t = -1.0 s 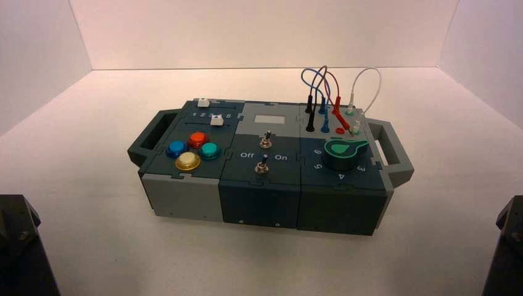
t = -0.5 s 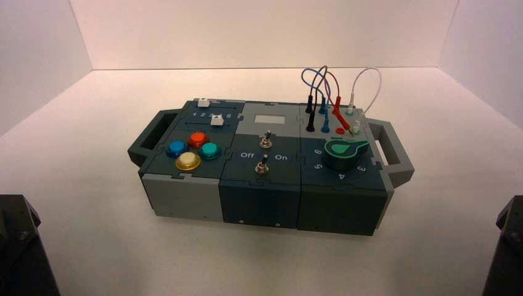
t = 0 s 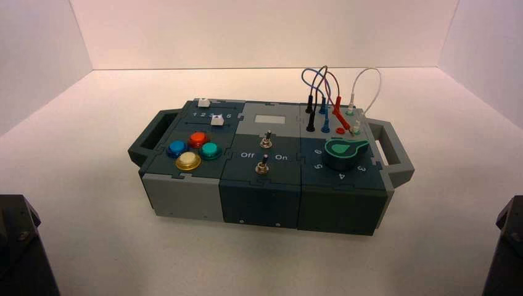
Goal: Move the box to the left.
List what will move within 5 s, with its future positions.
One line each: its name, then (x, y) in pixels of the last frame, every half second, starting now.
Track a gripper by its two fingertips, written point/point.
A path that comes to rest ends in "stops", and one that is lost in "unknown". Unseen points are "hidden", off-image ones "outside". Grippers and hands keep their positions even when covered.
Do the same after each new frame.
grey control box with buttons and wires: (267, 164) (267, 164) (267, 164) (267, 164) (267, 164) (267, 164) (267, 164) (248, 163) (224, 163) (200, 163) (170, 166)
robot's left gripper: outside (114, 66)/(114, 66) (117, 104)/(117, 104) (130, 134)/(130, 134) (135, 139)/(135, 139) (138, 105)/(138, 105) (117, 18)/(117, 18) (100, 16)/(100, 16) (102, 14)/(102, 14) (105, 19)/(105, 19) (106, 20)/(106, 20)
robot's right gripper: outside outside outside outside outside (440, 51)/(440, 51) (427, 96)/(427, 96) (416, 137)/(416, 137) (406, 155)/(406, 155) (341, 155)/(341, 155) (293, 144)/(293, 144)

